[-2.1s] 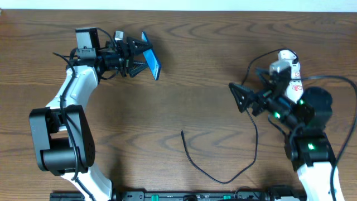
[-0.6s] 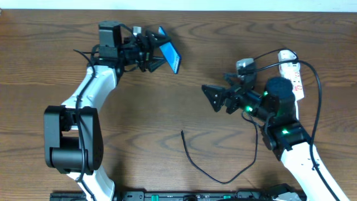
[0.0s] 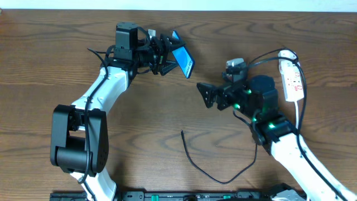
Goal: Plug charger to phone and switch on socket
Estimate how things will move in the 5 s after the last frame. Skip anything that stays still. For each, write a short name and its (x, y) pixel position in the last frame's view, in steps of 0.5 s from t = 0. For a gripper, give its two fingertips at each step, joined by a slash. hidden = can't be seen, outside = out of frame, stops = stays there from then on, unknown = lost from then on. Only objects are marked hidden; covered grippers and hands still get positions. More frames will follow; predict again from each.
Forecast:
blue-screen smartphone: (183, 54) (181, 52) (181, 52) (181, 52) (181, 52) (185, 53) (187, 53) (188, 54) (188, 54) (188, 54) (191, 53)
robot's left gripper: (178, 59)/(184, 43) (176, 58)/(182, 42) (176, 58)/(181, 42) (176, 58)/(181, 42) (176, 58)/(181, 42) (181, 59)/(187, 43) (183, 59)/(189, 44) (183, 59)/(189, 44) (185, 60)/(191, 44) stops
robot's right gripper: (197, 84)/(219, 74) (185, 81)/(207, 70) (184, 74)/(206, 63) (178, 66)/(200, 56) (178, 67)/(197, 59) (180, 66)/(196, 59) (182, 65)/(193, 60) (185, 64)/(191, 61) (186, 63)/(191, 61) (190, 61)/(191, 61) (191, 61)/(191, 61)

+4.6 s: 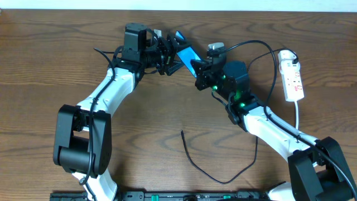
blue-screen smartphone: (188, 54) (192, 52) (196, 50) (202, 47) (203, 43) (193, 44) (181, 49) (171, 53) stops
robot's left gripper: (184, 60)/(191, 44) (185, 61)/(192, 43) (185, 62)/(192, 43) (177, 54)/(181, 35) (169, 52)/(171, 33) (167, 50)/(169, 30) (166, 47)/(169, 28) (166, 47)/(168, 28) (166, 47)/(168, 28) (167, 40)/(167, 35) (167, 38)/(167, 37)
robot's right gripper: (191, 61)/(191, 61) (190, 62)/(190, 62) (193, 60)/(193, 60) (211, 52)/(211, 52) (208, 46)/(208, 46) (198, 50)/(198, 50) (184, 56)/(184, 56) (176, 59)/(176, 59) (173, 61)/(173, 61) stops

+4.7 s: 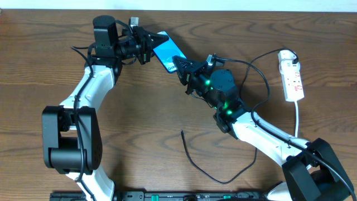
blue-screen smartphone: (169, 52) (167, 52) (166, 51) (160, 51) (138, 51) (124, 55) (119, 56) (113, 56) stops
robot's left gripper: (167, 38)/(167, 37) (167, 38)/(167, 37) (167, 38)/(167, 37) (157, 36)/(157, 35) (134, 35)/(134, 35) (121, 38)/(121, 38) (116, 38)/(116, 38) (110, 38)/(110, 38) stops
robot's right gripper: (173, 60)/(173, 60) (173, 59)/(173, 60) (173, 50)/(172, 69) (173, 49)/(172, 70) (172, 49)/(173, 69) (177, 50)/(186, 64) (179, 58)/(199, 69) (185, 89)/(211, 95) (176, 106)/(200, 106) (176, 122)/(200, 121) (173, 132)/(197, 128)

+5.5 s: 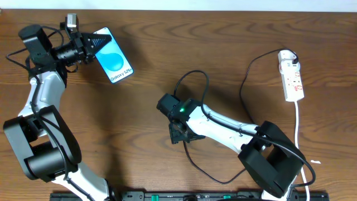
blue-screen smartphone: (113, 55) (113, 55) (113, 55) (113, 55) (113, 55) (113, 55) (113, 55) (113, 55) (113, 55) (106, 49) (102, 42)
black charging cable: (257, 137) (257, 137) (257, 137) (257, 137) (257, 137) (257, 137) (257, 137) (252, 139) (245, 138) (231, 131) (219, 128)
robot's left gripper: (110, 38)/(110, 37) (110, 38)/(110, 37) (110, 38)/(110, 37) (110, 38)/(110, 37) (110, 37)/(110, 37) (110, 37)/(110, 37) (110, 37)/(110, 37) (110, 37)/(110, 37) (110, 37)/(110, 37) (102, 31)/(102, 30) (98, 22)/(98, 22)
robot's right gripper: (178, 137)/(196, 134) (178, 138)/(195, 136) (181, 141)/(194, 139) (181, 140)/(194, 138) (183, 138)/(191, 137) (186, 137)/(188, 137) (187, 137)/(187, 137) (186, 133)/(186, 133) (157, 122)/(157, 122) (141, 110)/(141, 110) (132, 100)/(132, 100)

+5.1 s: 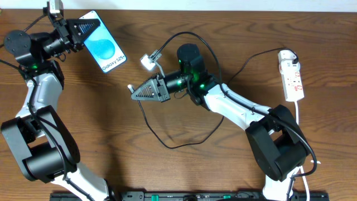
blue-screen smartphone: (102, 41) (102, 41) (103, 41) (109, 43) (116, 45) (119, 46) (122, 48) stops
robot's left gripper: (98, 22)/(98, 22) (98, 22)/(98, 22) (99, 22)/(98, 22) (106, 23)/(106, 22) (117, 26)/(117, 26) (118, 26)/(118, 26) (123, 28)/(123, 28) stops
robot's right gripper: (133, 98)/(133, 98) (144, 91)/(144, 91) (142, 93)/(142, 93) (137, 95)/(137, 95) (136, 94)/(136, 94) (136, 93)/(136, 93) (135, 92)/(135, 92) (135, 90)/(135, 90) stops

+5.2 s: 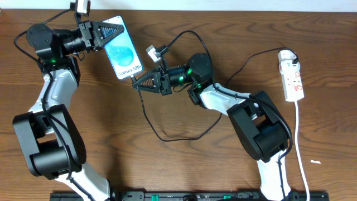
blue-screen smartphone: (122, 48) (122, 48) (122, 47) (121, 48) (121, 49) (121, 48) (121, 47) (121, 46) (114, 48) (106, 49) (98, 51)
black charging cable: (214, 124) (214, 124) (214, 124) (214, 124) (214, 124) (214, 124) (214, 124) (214, 124) (211, 123) (209, 121) (206, 119)
robot's left gripper: (123, 28)/(122, 28) (122, 28)/(122, 28) (122, 27)/(122, 27) (121, 29)/(121, 29) (121, 29)/(121, 29) (121, 29)/(121, 28) (121, 28)/(121, 28) (120, 27)/(120, 27) (122, 31)/(122, 31) (111, 32)/(111, 31) (95, 31)/(95, 31)
robot's right gripper: (134, 87)/(134, 87) (134, 87)/(134, 87) (134, 86)/(134, 86) (133, 86)/(133, 86) (133, 86)/(133, 86) (134, 85)/(134, 85) (134, 84)/(134, 84) (134, 83)/(134, 83) (134, 78)/(135, 73) (134, 77)/(136, 71) (145, 70)/(153, 73)

